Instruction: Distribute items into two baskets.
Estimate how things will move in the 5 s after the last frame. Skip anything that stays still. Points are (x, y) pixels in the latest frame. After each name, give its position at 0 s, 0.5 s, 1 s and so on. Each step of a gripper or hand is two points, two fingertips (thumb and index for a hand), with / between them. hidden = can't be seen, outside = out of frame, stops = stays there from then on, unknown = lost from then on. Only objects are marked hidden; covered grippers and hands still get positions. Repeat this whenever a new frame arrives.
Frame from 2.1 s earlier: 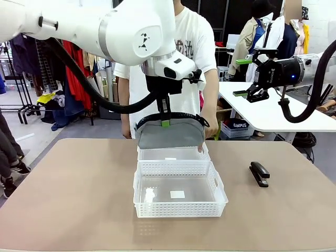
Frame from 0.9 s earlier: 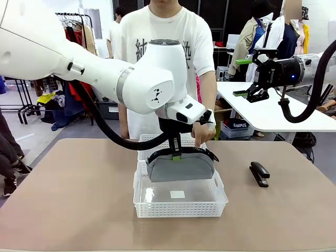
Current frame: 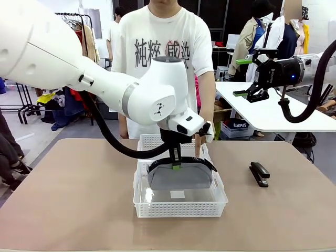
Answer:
gray pencil case with black zipper: (180, 174) (179, 180) (179, 184) stops
hand on the right: (194, 140)/(197, 157) (194, 141)/(197, 157) (193, 140)/(196, 157) (193, 140)/(196, 157) (194, 140)/(197, 157) (195, 140)/(198, 157) (194, 138)/(197, 154) (193, 130)/(195, 138) (194, 132)/(197, 137) (196, 137)/(200, 142) (197, 137)/(201, 142)
robot's left gripper: (177, 168)/(177, 166) (176, 175)/(176, 173) (176, 179)/(176, 176) (175, 181)/(173, 168) (175, 180)/(171, 162) (173, 177)/(170, 159) (173, 179)/(170, 161) (175, 172)/(169, 155) (154, 140)/(142, 130) (146, 132)/(131, 126) (147, 133)/(132, 126)

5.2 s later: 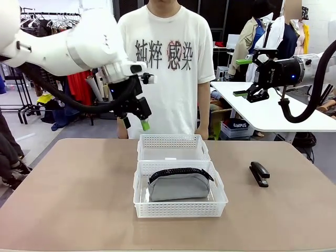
hand on the right: (197, 137)/(201, 142) (197, 137)/(201, 142) (197, 137)/(201, 142) (196, 137)/(201, 142) (196, 137)/(199, 142) (196, 138)/(199, 142) (196, 138)/(200, 142) (197, 138)/(200, 142) (197, 138)/(200, 142) (206, 136)/(215, 142) (230, 131)/(250, 141)
robot's left gripper: (146, 130)/(130, 127) (128, 96)/(111, 108) (113, 74)/(102, 95) (108, 66)/(99, 89) (103, 61)/(96, 86) (78, 38)/(78, 69) (86, 46)/(89, 78) (102, 52)/(106, 83) stops

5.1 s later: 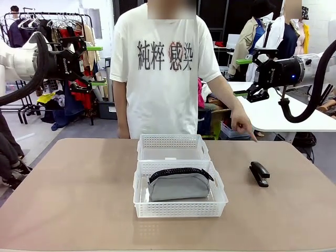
hand on the right: (235, 130)/(257, 141) (232, 131)/(254, 143) (230, 132)/(251, 145) (228, 133)/(249, 147) (227, 135)/(247, 149) (226, 136)/(246, 150) stops
robot's right gripper: (234, 93)/(237, 64) (234, 93)/(237, 64) (234, 93)/(237, 64) (233, 102)/(229, 75) (245, 114)/(230, 101) (265, 121)/(247, 120) (266, 125)/(246, 124) (266, 131)/(245, 131) (278, 149)/(255, 152) (286, 160)/(262, 162) (285, 160)/(261, 162)

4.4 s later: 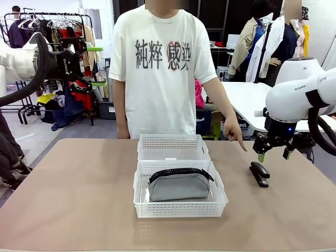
black stapler: (259, 174) (259, 174) (259, 174) (259, 174) (259, 174) (259, 174) (260, 174) (261, 174) (262, 162) (257, 136) (252, 107)
hand on the right: (226, 137)/(246, 151) (226, 137)/(246, 151) (225, 137)/(246, 152) (225, 137)/(246, 152) (225, 137)/(244, 152) (224, 136)/(244, 151) (223, 135)/(243, 149) (223, 134)/(243, 149) (223, 133)/(242, 147) (216, 129)/(232, 139) (200, 132)/(203, 136)
robot's right gripper: (285, 159)/(261, 161) (285, 160)/(261, 162) (285, 167)/(261, 169) (279, 170)/(256, 171) (271, 169)/(249, 169) (274, 170)/(252, 170) (272, 173)/(256, 173) (267, 173)/(259, 173) (268, 164)/(260, 163) (263, 137)/(254, 136) (259, 105)/(251, 104)

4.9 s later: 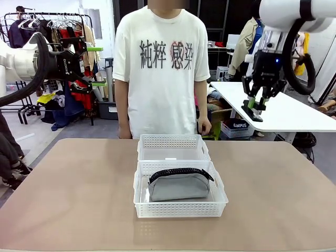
black stapler: (253, 110) (250, 94) (248, 84) (248, 84) (248, 84) (248, 84) (248, 84) (246, 84) (234, 85) (222, 85) (203, 87)
hand on the right: (200, 132)/(204, 135) (199, 134)/(201, 139) (197, 135)/(199, 141) (197, 135)/(199, 140) (196, 128)/(198, 134) (191, 104)/(195, 115) (184, 115)/(188, 129) stops
robot's right gripper: (260, 110)/(251, 109) (257, 88)/(248, 87) (256, 81)/(247, 80) (255, 82)/(247, 80) (255, 82)/(247, 80) (255, 82)/(247, 80) (255, 82)/(247, 80) (255, 82)/(247, 80) (250, 84)/(242, 83) (229, 83)/(223, 84) (206, 85)/(203, 88)

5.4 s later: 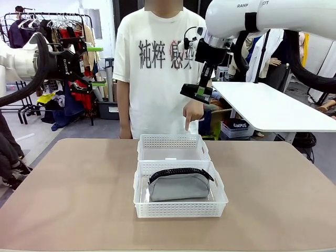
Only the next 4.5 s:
black stapler: (196, 93) (196, 94) (181, 113) (176, 133) (174, 140) (174, 144) (171, 151) (169, 154) stops
robot's right gripper: (202, 90)/(200, 94) (202, 91)/(200, 94) (186, 110)/(185, 114) (180, 130)/(180, 134) (178, 139)/(178, 143) (178, 140)/(178, 144) (173, 149)/(173, 153) (173, 151)/(174, 155) (175, 150)/(175, 156) (176, 144)/(177, 154)

